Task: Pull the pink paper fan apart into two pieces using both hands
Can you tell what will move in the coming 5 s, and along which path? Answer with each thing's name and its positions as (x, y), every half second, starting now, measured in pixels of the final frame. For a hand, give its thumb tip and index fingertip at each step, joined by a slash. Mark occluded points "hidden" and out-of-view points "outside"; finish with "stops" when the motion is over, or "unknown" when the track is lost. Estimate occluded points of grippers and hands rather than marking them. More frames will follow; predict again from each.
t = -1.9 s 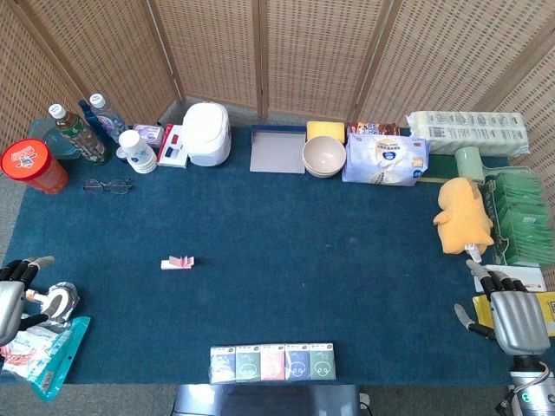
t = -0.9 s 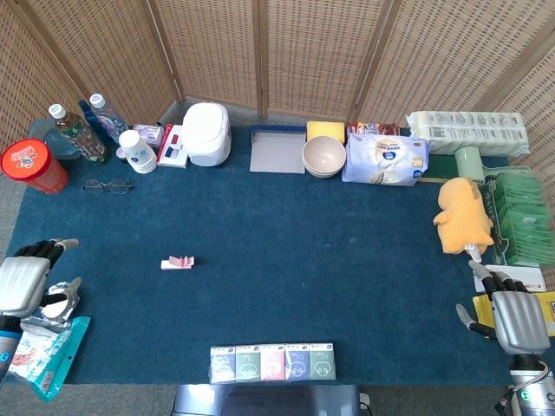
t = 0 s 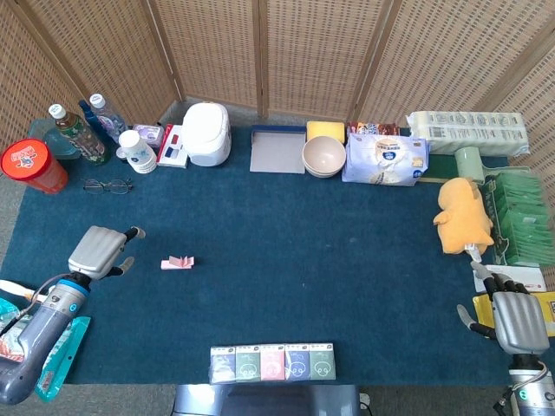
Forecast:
pink paper strip pad: (176, 263) (176, 263) (176, 263) (176, 263) (176, 263) (176, 263) (176, 263) (175, 267) (172, 267) (169, 261) (175, 241)
small pink paper slip: (183, 261) (183, 261) (183, 261) (183, 261) (183, 261) (183, 261) (183, 261) (181, 267) (179, 269) (176, 263) (181, 247)
left robot hand: (133, 258)/(144, 236) (144, 265)/(154, 244) (156, 270)/(165, 251) (162, 270)/(170, 255) (163, 270)/(169, 257) (164, 270)/(167, 259) (165, 270)/(167, 259) (163, 270)/(166, 262) (160, 270)/(162, 261) (158, 263)/(160, 253) (163, 239)/(168, 229)
right robot hand: (459, 306)/(472, 263) (460, 307)/(473, 263) (463, 308)/(478, 264) (467, 309)/(483, 267) (471, 310)/(487, 268) (474, 311)/(492, 269) (479, 312)/(497, 270) (480, 314)/(499, 271) (480, 315)/(499, 272) (474, 312)/(493, 270) (425, 296)/(436, 250)

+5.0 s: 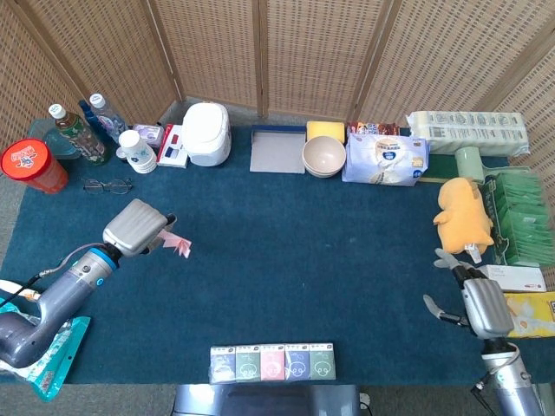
pink paper strip pad: (175, 241) (205, 234) (232, 236) (250, 242) (260, 244) (265, 249) (265, 250) stops
small pink paper slip: (181, 247) (211, 241) (238, 244) (255, 250) (265, 253) (271, 257) (271, 258) (272, 261) (274, 263) (273, 265) (273, 268)
left robot hand: (163, 239)/(168, 229) (193, 231)/(200, 221) (220, 231)/(229, 221) (238, 235)/(247, 227) (248, 237)/(257, 231) (252, 243)/(262, 234) (253, 244)/(263, 235) (254, 246)/(264, 238) stops
right robot hand: (425, 296)/(436, 250) (364, 285)/(371, 232) (330, 271)/(337, 218) (319, 270)/(322, 218) (306, 275)/(303, 231) (290, 279)/(283, 237) (279, 284)/(270, 246) (281, 283)/(271, 244) (272, 288)/(262, 250) (276, 283)/(265, 256) (278, 278)/(268, 263)

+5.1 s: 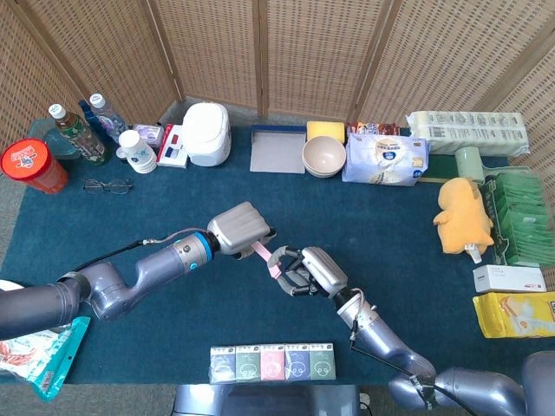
pink paper strip pad: (265, 254) (265, 255) (266, 256) (266, 259) (263, 261) (256, 260) (247, 255) (246, 247) (245, 244) (237, 247) (235, 247)
small pink paper slip: (273, 269) (275, 270) (277, 269) (278, 269) (280, 270) (282, 270) hidden (321, 243) stops
left robot hand: (254, 250)/(264, 242) (256, 250)/(265, 243) (258, 253)/(267, 246) (257, 256)/(266, 248) (253, 258)/(262, 250) (244, 257)/(253, 248) (236, 251)/(244, 242) (235, 244)/(243, 235) (221, 239)/(231, 223) (183, 236)/(200, 203) (87, 283)/(94, 235)
right robot hand: (278, 276)/(269, 264) (277, 276)/(271, 270) (276, 275)/(274, 272) (277, 275)/(275, 271) (279, 274)/(277, 270) (284, 271)/(282, 268) (299, 266)/(296, 253) (323, 261)/(320, 226) (348, 255)/(346, 211) (375, 250)/(376, 205) (419, 265)/(422, 221)

